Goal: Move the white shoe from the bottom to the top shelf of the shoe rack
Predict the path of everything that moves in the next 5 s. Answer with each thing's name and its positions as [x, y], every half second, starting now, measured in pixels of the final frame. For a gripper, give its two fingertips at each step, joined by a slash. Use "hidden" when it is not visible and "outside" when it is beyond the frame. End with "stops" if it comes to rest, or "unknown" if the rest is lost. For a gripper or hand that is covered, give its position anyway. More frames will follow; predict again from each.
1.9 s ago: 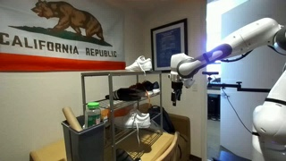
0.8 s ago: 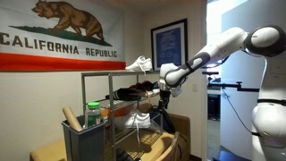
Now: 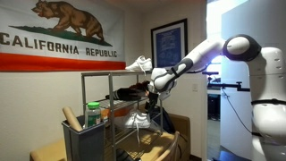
white shoe: [135, 121] [135, 121] [135, 121] [135, 121] [136, 121] [140, 121] [151, 122] [161, 117] [163, 106] [161, 87] [156, 74]
gripper: [153, 109]/[147, 113] [148, 111]/[143, 115] [149, 114]/[144, 118] [149, 116]/[145, 120] [147, 118]/[146, 119] [150, 118]/[149, 119] [163, 115]/[162, 115] [175, 108]/[175, 109] [176, 94]/[176, 94] [176, 75]/[175, 75] [168, 61]/[168, 61]

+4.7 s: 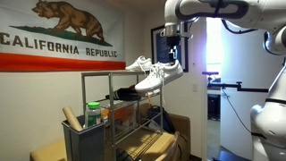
white shoe: [160, 78] [153, 70] [147, 62] [144, 53] [140, 48] [134, 53] [132, 59] [130, 59] [126, 59] [126, 61] [126, 63]
gripper: [173, 67]/[172, 68] [163, 56]/[163, 57] [158, 51]/[157, 52] [156, 44]/[155, 44] [153, 41]/[152, 41] [146, 47]/[145, 48] [144, 52]/[143, 52] [143, 53]/[142, 53] [139, 55]/[138, 55] [137, 60]/[136, 60] [138, 62]/[136, 61]

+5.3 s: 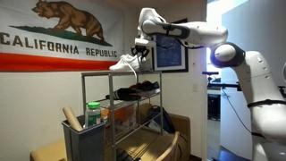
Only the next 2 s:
gripper: [140, 61]/[135, 60] [145, 56]/[135, 54] [154, 52]/[142, 52] [164, 57]/[153, 60] [161, 70]/[155, 72]

